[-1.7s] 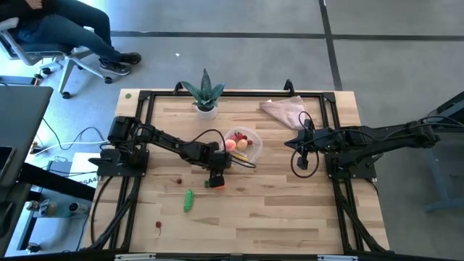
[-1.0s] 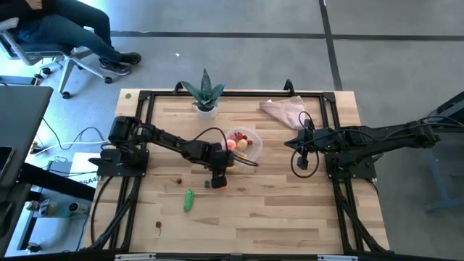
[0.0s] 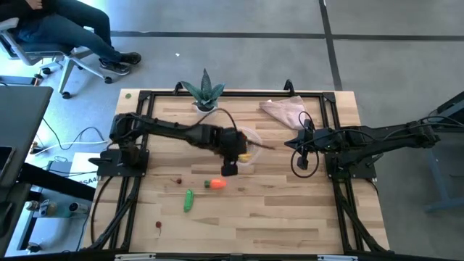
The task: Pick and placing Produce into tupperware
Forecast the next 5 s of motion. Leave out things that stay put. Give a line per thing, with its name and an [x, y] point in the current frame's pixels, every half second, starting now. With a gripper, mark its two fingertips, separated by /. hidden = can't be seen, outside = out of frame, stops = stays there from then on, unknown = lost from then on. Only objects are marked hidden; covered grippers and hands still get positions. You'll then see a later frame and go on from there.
yellow toy corn: [243, 156] [240, 153] [238, 150] [238, 151] [236, 152] [235, 152] [235, 152] [235, 153] [234, 155] [233, 157] hidden
robot's left gripper: [238, 155]/[238, 156] [233, 149]/[233, 150] [230, 152]/[231, 153] [232, 151]/[232, 152] [231, 154]/[231, 155] [231, 154]/[231, 155] [230, 154]/[230, 155] [230, 154]/[230, 155] [230, 155]/[230, 157] [230, 156]/[230, 161] [226, 163]/[226, 170]

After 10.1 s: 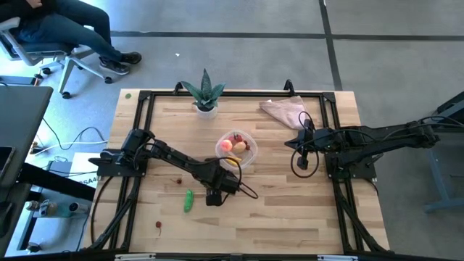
robot's left gripper: [215, 179]/[215, 187] [222, 172]/[222, 180] [239, 152]/[239, 160] [236, 149]/[237, 157] [236, 150]/[236, 157] [232, 151]/[233, 158] [232, 151]/[233, 159] [232, 151]/[233, 159] [232, 151]/[233, 159] [231, 151]/[233, 163] [216, 154]/[218, 166]

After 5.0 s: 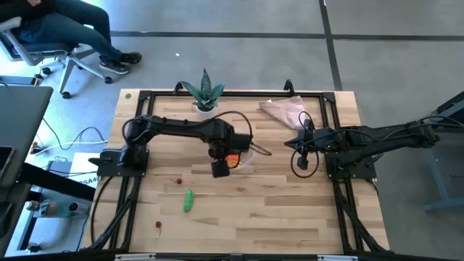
robot's left gripper: [216, 154]/[218, 166] [194, 147]/[197, 157] [176, 164]/[178, 171] [176, 173]/[178, 181] [179, 177]/[179, 186] stops

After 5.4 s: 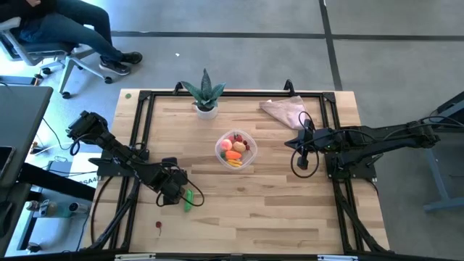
robot's left gripper: [179, 180]/[179, 184] [182, 182]/[182, 186] [198, 174]/[198, 178] [227, 143]/[228, 148] [234, 144]/[235, 148] [232, 146]/[233, 149] [232, 146]/[233, 151] [230, 150]/[232, 158] [204, 175]/[204, 184] [176, 175]/[183, 181] [176, 188]/[185, 190]

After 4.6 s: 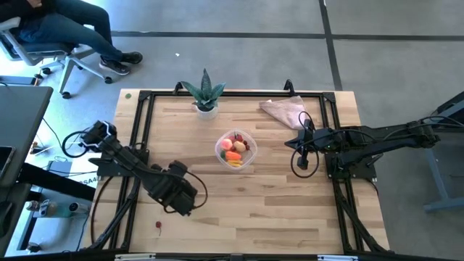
robot's left gripper: [172, 179]/[180, 184] [180, 191]/[189, 193] [183, 196]/[191, 198] [182, 197]/[191, 198] [185, 200]/[193, 201] [188, 199]/[197, 200] [186, 201]/[195, 203] [187, 201]/[195, 202] [188, 201]/[194, 202] [199, 201]/[206, 204] [205, 199]/[211, 202]

